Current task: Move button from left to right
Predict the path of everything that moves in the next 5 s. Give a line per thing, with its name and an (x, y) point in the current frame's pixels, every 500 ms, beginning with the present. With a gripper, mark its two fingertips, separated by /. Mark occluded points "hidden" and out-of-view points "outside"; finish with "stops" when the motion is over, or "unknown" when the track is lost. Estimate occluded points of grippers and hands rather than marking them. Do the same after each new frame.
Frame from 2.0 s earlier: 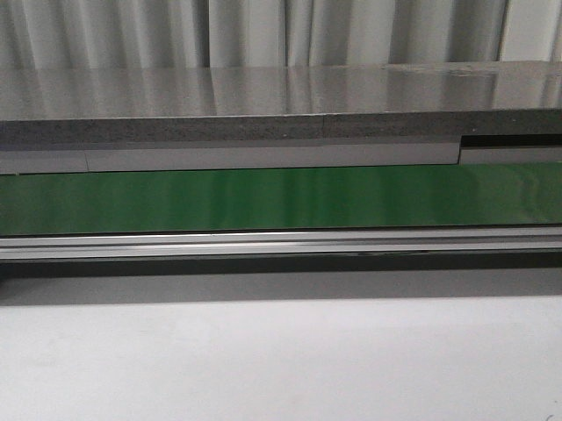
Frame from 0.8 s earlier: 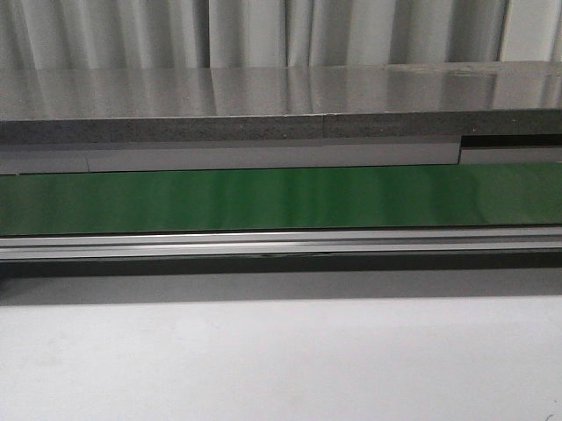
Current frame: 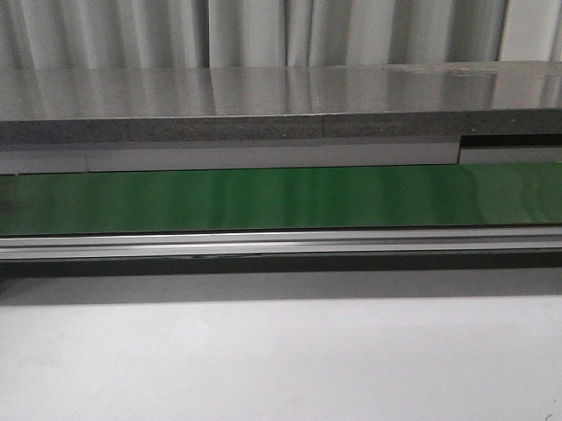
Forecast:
black push button with yellow cap: hidden hidden (8, 185) (32, 188) (69, 187) (106, 187) (144, 186) (182, 185) (218, 184) (255, 183) (292, 182)
robot's left gripper: outside/(3, 218) outside/(30, 213) outside/(32, 91) outside outside outside stops

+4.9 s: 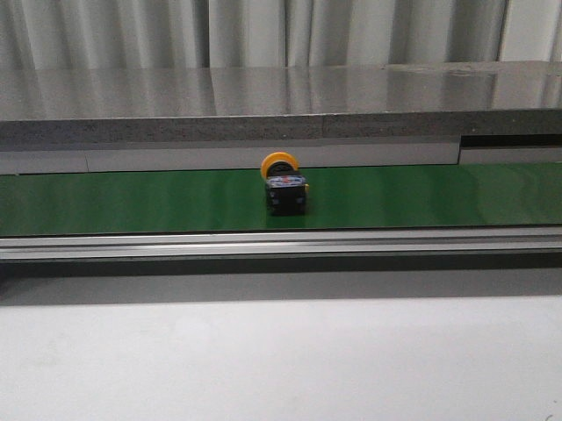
black push button with yellow cap: (284, 182) (323, 182) (362, 181) (394, 181) (417, 182) hidden hidden hidden hidden hidden hidden
robot's right gripper: outside (552, 47)/outside (410, 107)/(468, 113) (380, 172)/(430, 170) (394, 203)/(430, 199) (470, 137)/(510, 135) outside outside outside outside outside

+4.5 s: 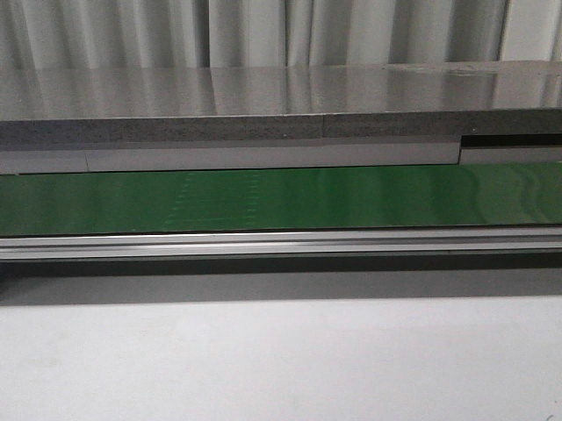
robot's right gripper: outside outside outside (531, 7)/outside outside outside outside outside outside outside outside

